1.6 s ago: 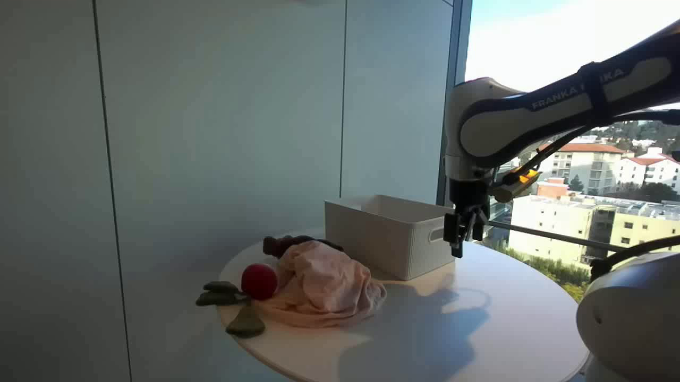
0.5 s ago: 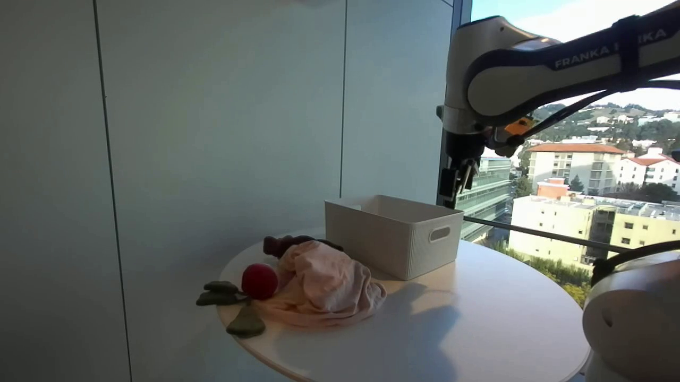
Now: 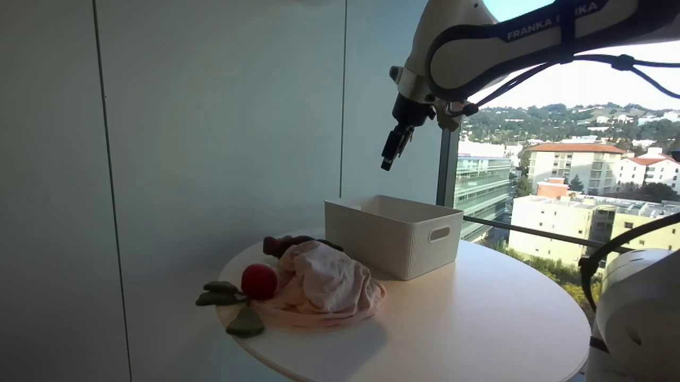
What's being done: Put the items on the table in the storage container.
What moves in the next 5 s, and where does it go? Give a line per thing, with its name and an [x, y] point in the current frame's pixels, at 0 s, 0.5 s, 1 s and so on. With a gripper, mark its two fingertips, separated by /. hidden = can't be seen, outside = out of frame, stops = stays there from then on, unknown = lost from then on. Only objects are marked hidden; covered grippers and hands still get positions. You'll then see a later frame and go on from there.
gripper: [397, 152]/[385, 168] [329, 189]/[320, 199] [325, 227]/[317, 236] [320, 261]/[312, 266] [326, 255]/[322, 256] [326, 198]/[325, 198] [338, 190]/[335, 188] [322, 219]/[315, 221] [323, 254]/[313, 261] [331, 266]/[323, 270] [330, 245]/[327, 246]

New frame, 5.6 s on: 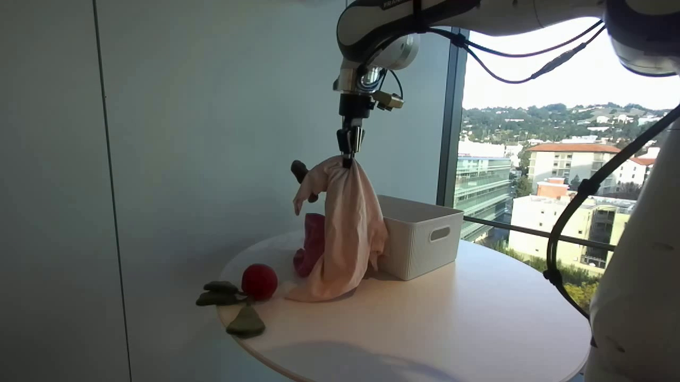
peach cloth: [344, 230] [385, 202] [409, 192] [390, 218] [389, 229] stops
brown plush toy: [324, 181] [373, 152] [404, 148] [391, 180] hidden hidden hidden hidden hidden hidden hidden
pink cloth: [324, 250] [330, 254] [334, 256] [334, 256] [334, 256] [334, 256] [334, 256] [334, 256] [334, 256] [337, 233] [348, 204]
gripper: [349, 168]/[347, 169] [409, 110]/[408, 111] [412, 136]/[411, 138] [386, 194]/[382, 196] [387, 161]/[373, 172] [358, 128]/[339, 135] [338, 186]/[321, 192] [345, 224]/[331, 235] [350, 246]/[341, 253] [345, 222]/[344, 223] [358, 152]/[357, 152]

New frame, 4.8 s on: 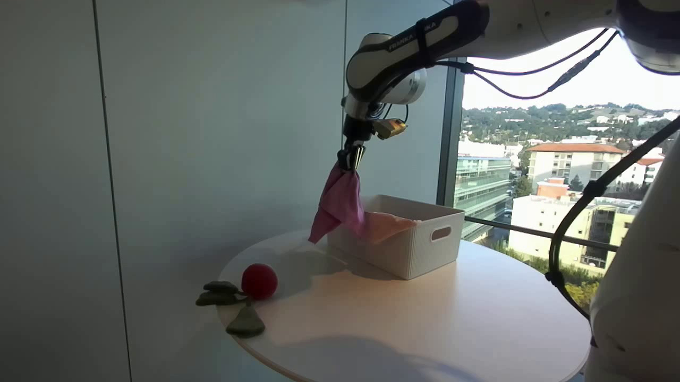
pink cloth: [339, 204] [362, 205] [384, 207] [398, 213] [403, 219] stops
red plush radish with green leaves: [243, 298] [243, 298] [243, 298] [243, 298] [243, 298] [243, 298] [243, 298] [243, 298] [242, 298] [241, 297] [245, 280]
gripper: [346, 181]/[346, 181] [393, 118]/[392, 119] [410, 160]/[409, 160] [397, 176]/[386, 182] [366, 116]/[349, 126] [311, 157]/[298, 166] [290, 203]/[283, 215] [273, 235]/[269, 247] [262, 260]/[261, 271] [257, 270]/[257, 277] [255, 273]/[256, 275]

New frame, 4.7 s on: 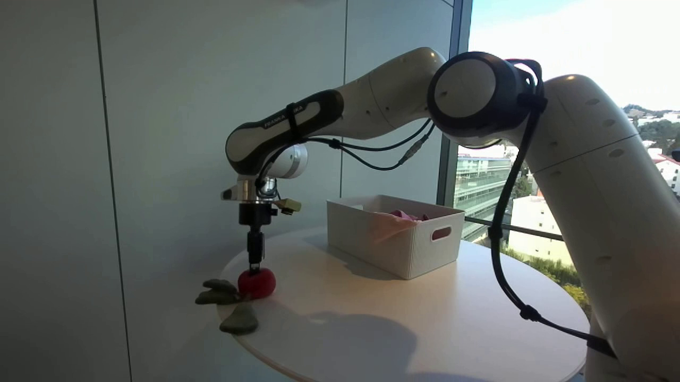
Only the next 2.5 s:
red plush radish with green leaves: [240, 297] [247, 272] [254, 246] [264, 222] [319, 207] [375, 193]
gripper: [255, 273]/[256, 278] [257, 271]/[257, 272] [261, 258]/[261, 259] [275, 193]/[275, 194] [329, 139]/[328, 140] [398, 153]/[396, 154]

